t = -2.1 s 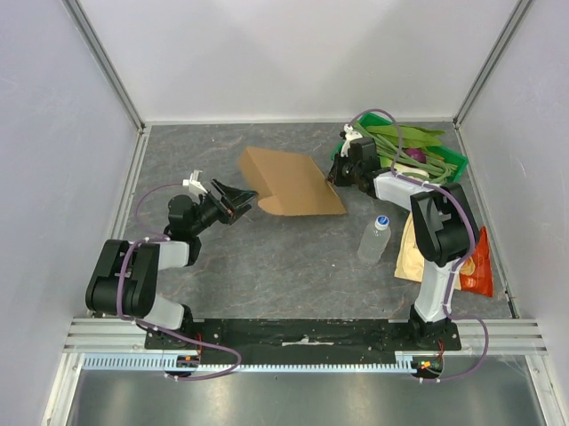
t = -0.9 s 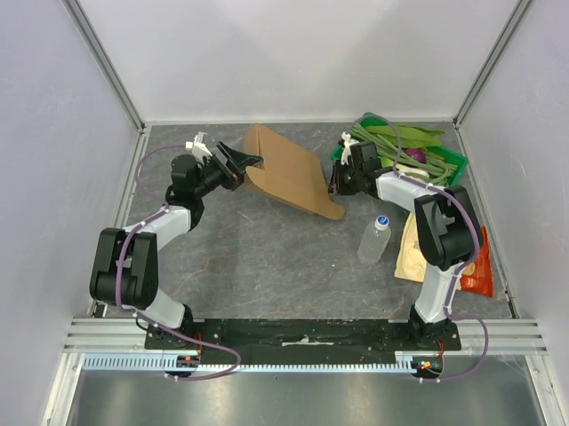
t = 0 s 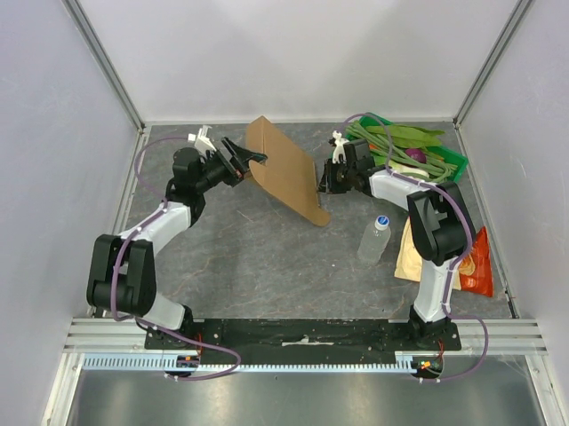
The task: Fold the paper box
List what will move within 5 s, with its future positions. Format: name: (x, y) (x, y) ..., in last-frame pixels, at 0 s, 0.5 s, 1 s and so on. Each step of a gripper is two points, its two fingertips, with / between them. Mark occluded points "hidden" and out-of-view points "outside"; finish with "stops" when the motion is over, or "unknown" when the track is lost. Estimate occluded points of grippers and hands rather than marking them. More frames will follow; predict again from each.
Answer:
brown cardboard box: (284, 172) (284, 171) (283, 171) (275, 171) (278, 182) (281, 195) (278, 208) (273, 216) (274, 211) (277, 199) (278, 193)
robot's left gripper: (255, 168)/(266, 157) (253, 166)/(267, 157) (256, 164)/(267, 157) (245, 173)/(255, 161) (240, 193)/(243, 175) (239, 205)/(237, 185) (214, 208)/(210, 185) (185, 208)/(193, 191) (181, 204)/(195, 195) (196, 178)/(211, 176) (209, 147)/(221, 157)
robot's right gripper: (317, 191)/(321, 190) (317, 190)/(320, 189) (310, 189)/(317, 186) (270, 213)/(287, 187) (272, 211)/(287, 182) (274, 210)/(281, 188) (278, 218)/(282, 195) (272, 226)/(273, 203) (267, 212)/(269, 190) (271, 199)/(272, 178) (274, 196)/(275, 176)

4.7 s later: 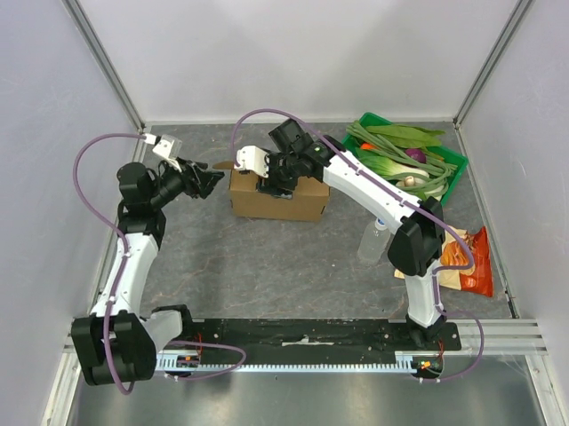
brown cardboard box: (278, 193) (278, 193) (278, 193) (279, 195) (282, 195) (283, 194) (287, 192) stops
robot's left gripper: (207, 164)/(222, 172) (219, 153)/(228, 164) (231, 163)/(233, 166) (234, 168)/(234, 168) (237, 163)/(237, 163) (238, 160)/(238, 160) (241, 164)/(248, 162) (232, 168)/(243, 167) (222, 168)/(235, 169) (220, 165)/(231, 168) (231, 173)/(243, 181)
robot's right gripper: (274, 196)/(275, 176) (274, 196)/(275, 176) (274, 195)/(275, 175) (272, 198)/(276, 169) (273, 196)/(278, 167) (274, 196)/(279, 167) (277, 194)/(283, 166) stops

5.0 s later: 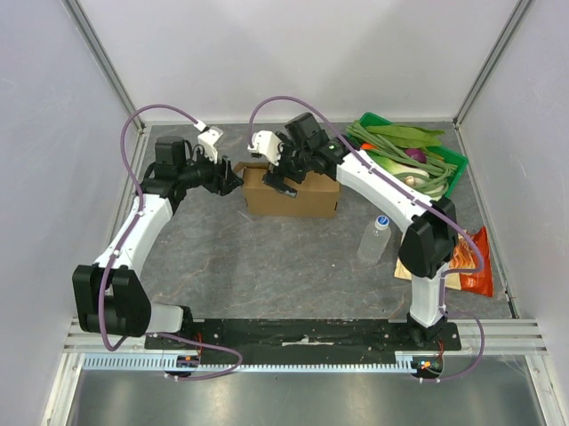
brown cardboard box: (291, 190) (291, 189) (292, 188) (293, 186) (293, 183) (293, 180) stops
robot's left gripper: (231, 173)/(242, 181) (230, 169)/(240, 175) (236, 166)/(242, 169) (244, 168)/(244, 168) (246, 167)/(246, 167) stops
robot's right gripper: (278, 190)/(285, 162) (278, 181)/(288, 153) (286, 185)/(297, 157) (286, 184)/(297, 156) (287, 183)/(299, 156) (285, 176)/(298, 149) (285, 173)/(299, 146) (285, 173)/(299, 146) (285, 173)/(299, 146) (284, 172)/(299, 146) (282, 162)/(303, 142)

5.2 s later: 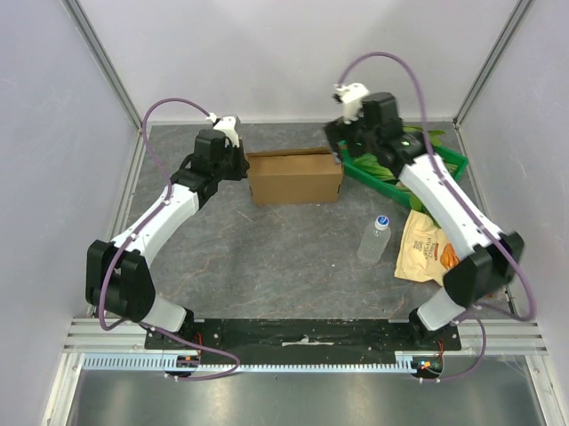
robot's right gripper: (331, 150)/(359, 135) (354, 159)/(374, 145) (350, 153)/(358, 144) (348, 152)/(348, 152) (343, 146)/(343, 146) (342, 151)/(342, 151) stops

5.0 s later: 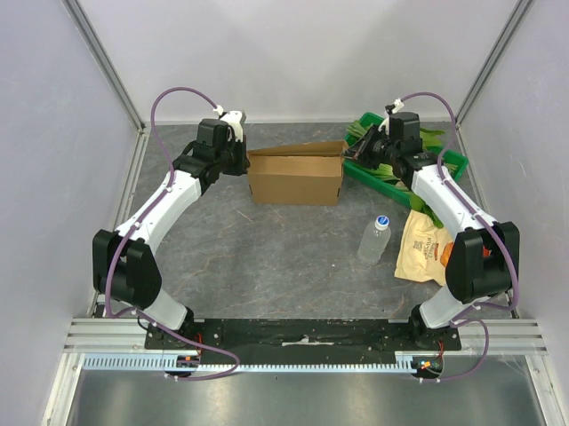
brown cardboard box: (296, 174) (296, 175) (295, 177) (293, 180) (294, 179) (294, 179) (294, 181) (293, 185) (290, 186) (285, 184) (284, 187)
robot's left gripper: (250, 165)/(250, 165) (250, 165)/(250, 165) (249, 164)/(249, 164) (248, 163)/(248, 163) (249, 163)/(249, 163) (249, 163)/(249, 163) (248, 163)/(248, 163) (248, 163)/(248, 163) (229, 179)/(244, 179) (287, 124)/(289, 124) (291, 164)/(292, 164)
robot's right gripper: (342, 155)/(342, 155) (343, 158)/(343, 158) (341, 166)/(341, 166) (335, 169)/(340, 168) (338, 164)/(352, 161) (338, 164)/(345, 163) (342, 163)/(342, 163) (340, 175)/(340, 175) (339, 175)/(339, 175) (333, 173)/(333, 173) (326, 177)/(330, 176)

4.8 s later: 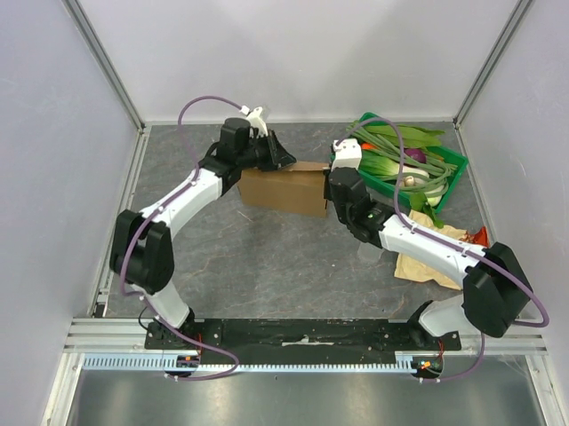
brown cardboard box: (284, 187) (284, 187) (284, 188) (284, 188) (282, 187) (282, 192) (290, 220) (291, 224) (294, 215) (270, 206) (227, 228)
robot's left gripper: (294, 160)/(295, 160) (289, 163)/(290, 163) (288, 163)/(289, 163) (287, 165)/(288, 165) (249, 147)/(250, 147) (244, 173)/(244, 173) (215, 207)/(224, 203) (235, 235)/(251, 228) (250, 229)/(262, 222) (228, 217)/(238, 208) (183, 233)/(191, 221)
robot's right gripper: (331, 174)/(331, 174) (327, 176)/(352, 174) (317, 159)/(318, 160) (321, 166)/(321, 166) (321, 174)/(321, 175) (319, 174)/(320, 174) (328, 212)/(339, 211) (322, 219)/(343, 216) (315, 212)/(335, 207) (298, 202)/(315, 197) (258, 233)/(273, 226)

